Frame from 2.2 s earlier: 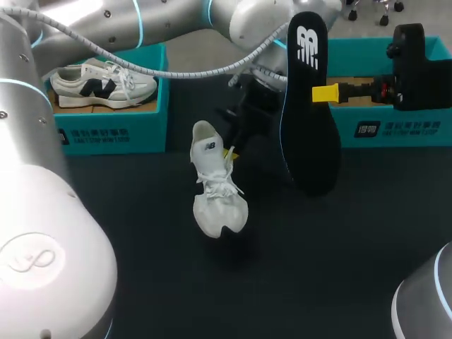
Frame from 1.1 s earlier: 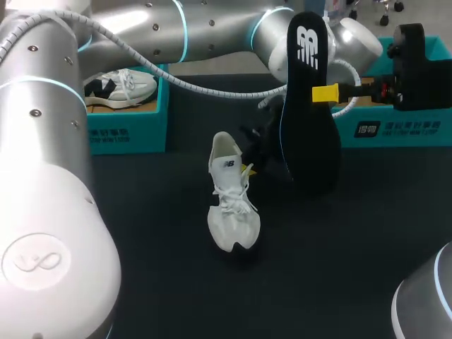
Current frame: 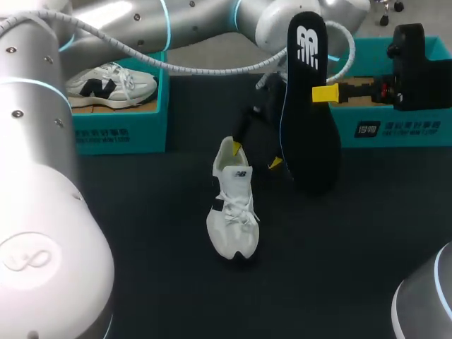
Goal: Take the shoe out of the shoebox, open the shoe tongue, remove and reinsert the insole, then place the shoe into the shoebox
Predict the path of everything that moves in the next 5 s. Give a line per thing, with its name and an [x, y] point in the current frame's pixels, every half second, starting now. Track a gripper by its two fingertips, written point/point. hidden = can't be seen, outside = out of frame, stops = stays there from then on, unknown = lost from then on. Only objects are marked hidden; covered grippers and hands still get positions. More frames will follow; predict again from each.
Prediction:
black and blue insole: [309, 108] [309, 108] [312, 97] [315, 79] [324, 49] [324, 40] [317, 32] [312, 27] [304, 22] [286, 17] [279, 17]
left gripper: [234, 155]/[269, 169] [223, 124]/[264, 129] [222, 115]/[265, 113] [222, 103]/[265, 93] [225, 83]/[264, 59] [229, 70]/[262, 37] [238, 66]/[264, 27] [245, 62]/[266, 17] [253, 56]/[269, 10] [266, 50]/[276, 5] [269, 43]/[275, 9]
right gripper: [312, 94]/[314, 97] [312, 94]/[314, 97] [316, 82]/[317, 86] [320, 65]/[322, 70] [329, 33]/[330, 38] [327, 24]/[328, 30] [317, 16]/[319, 22] [311, 11]/[313, 17] [305, 10]/[306, 15] [290, 5]/[292, 11] [288, 3]/[290, 17]

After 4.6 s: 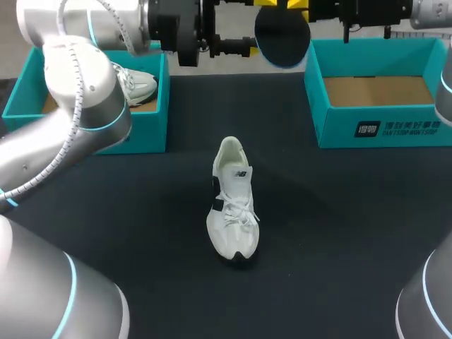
black and blue insole: [282, 16] [278, 17] [274, 18] [270, 19] [265, 20] [260, 22] [255, 31] [254, 34] [253, 28] [252, 32] [251, 36]
left gripper: [269, 49]/[277, 4] [269, 41]/[274, 10] [269, 33]/[272, 16] [267, 27]/[269, 21] [263, 28]/[264, 23] [258, 30]/[259, 25] [252, 37]/[254, 31] [250, 38]/[251, 30] [250, 32]/[250, 24] [248, 29]/[248, 25] [247, 26]/[247, 26]
right gripper: [287, 4]/[289, 11] [289, 3]/[290, 18] [290, 1]/[292, 26] [293, 0]/[295, 35] [305, 1]/[306, 45] [326, 7]/[326, 55] [336, 25]/[335, 70] stops

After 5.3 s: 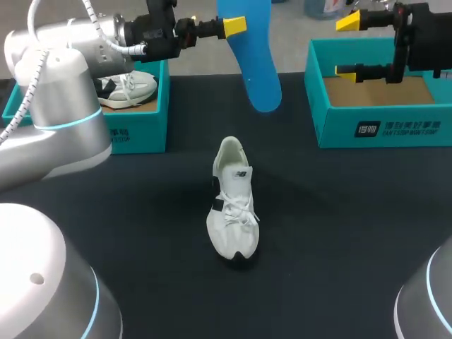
black and blue insole: [251, 39] [250, 42] [253, 50] [260, 62] [259, 67] [262, 69] [266, 72] [269, 75] [270, 78] [271, 82] [271, 82]
left gripper: [246, 24]/[246, 27] [245, 26]/[244, 29] [247, 32]/[246, 37] [256, 44]/[254, 49] [259, 47]/[258, 52] [262, 49]/[261, 54] [266, 52]/[264, 57] [269, 54]/[267, 59] [270, 58]/[268, 62] [271, 61]/[269, 65] [271, 61]/[269, 65]
right gripper: [336, 27]/[335, 72] [336, 27]/[335, 72] [336, 27]/[335, 72] [336, 27]/[335, 72] [335, 25]/[336, 70] [326, 18]/[336, 61] [318, 11]/[336, 52] [307, 7]/[335, 44] [290, 13]/[332, 36] [272, 19]/[328, 28] [261, 23]/[318, 28]

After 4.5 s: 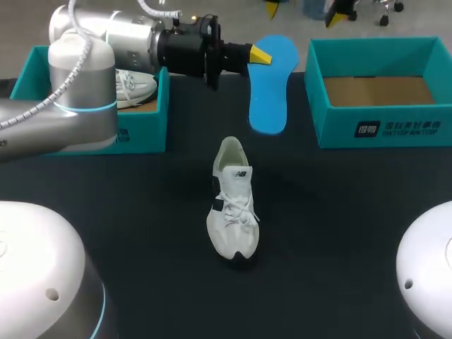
black and blue insole: [271, 82] [271, 82] [271, 82] [270, 81] [267, 81] [262, 76] [257, 71] [255, 70] [256, 70] [256, 70] [251, 62]
left gripper: [271, 61]/[269, 65] [271, 61]/[269, 65] [271, 61]/[269, 65] [270, 60]/[268, 64] [266, 59]/[264, 64] [260, 55]/[259, 59] [255, 50]/[254, 54] [253, 48]/[252, 52] [254, 48]/[253, 53] [255, 48]/[253, 53] [250, 43]/[249, 46]
right gripper: [272, 19]/[328, 28] [261, 23]/[318, 28] [251, 28]/[308, 30] [246, 28]/[303, 33] [256, 28]/[310, 41] [272, 27]/[315, 51] [288, 25]/[318, 62] [301, 27]/[315, 70] [308, 32]/[310, 76] stops

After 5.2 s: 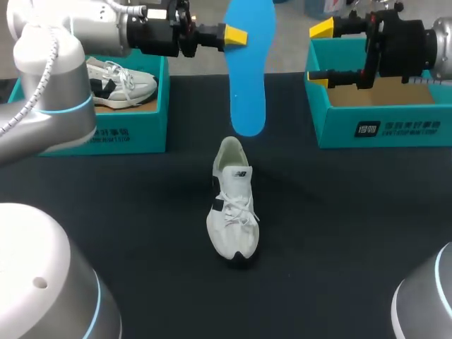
black and blue insole: [248, 57] [247, 48] [245, 38] [242, 27] [243, 28] [243, 39] [242, 46] [244, 50] [257, 49] [268, 48] [271, 46]
left gripper: [247, 39]/[246, 42] [246, 35]/[245, 37] [242, 30]/[241, 30] [238, 25]/[236, 23] [238, 31]/[236, 26] [240, 46]/[239, 39] [239, 50]/[241, 44] [241, 53]/[243, 48] [254, 53]/[255, 48] [265, 53]/[266, 48] [267, 55]/[269, 47]
right gripper: [309, 33]/[308, 78] [309, 33]/[308, 78] [309, 33]/[308, 78] [309, 33]/[308, 78] [309, 33]/[308, 78] [309, 33]/[308, 78] [309, 33]/[308, 78] [307, 31]/[306, 77] [292, 27]/[294, 68] [278, 40]/[280, 58] [274, 47]/[276, 53]

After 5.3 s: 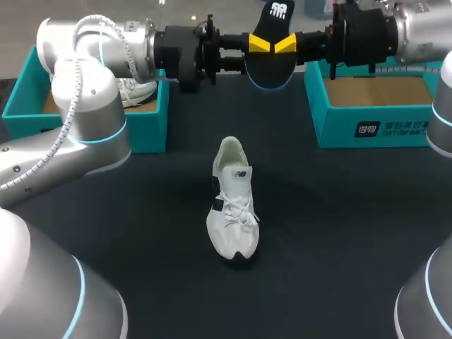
black and blue insole: [272, 45] [279, 44] [284, 44] [283, 43] [274, 40] [265, 37] [256, 39] [248, 54] [247, 59] [244, 70] [241, 77]
left gripper: [267, 61]/[270, 48] [230, 74]/[237, 50] [194, 88]/[206, 55] [167, 97]/[185, 69] [156, 96]/[175, 71] [145, 96]/[165, 72] [136, 95]/[157, 73] stops
right gripper: [275, 49]/[276, 54] [281, 49]/[282, 54] [286, 50]/[288, 54] [286, 50]/[287, 54] [276, 50]/[278, 54] [267, 50]/[269, 53] [258, 54]/[259, 57] [250, 71]/[251, 74] [248, 78]/[249, 81] [245, 89]/[247, 92] [243, 97]/[245, 99]

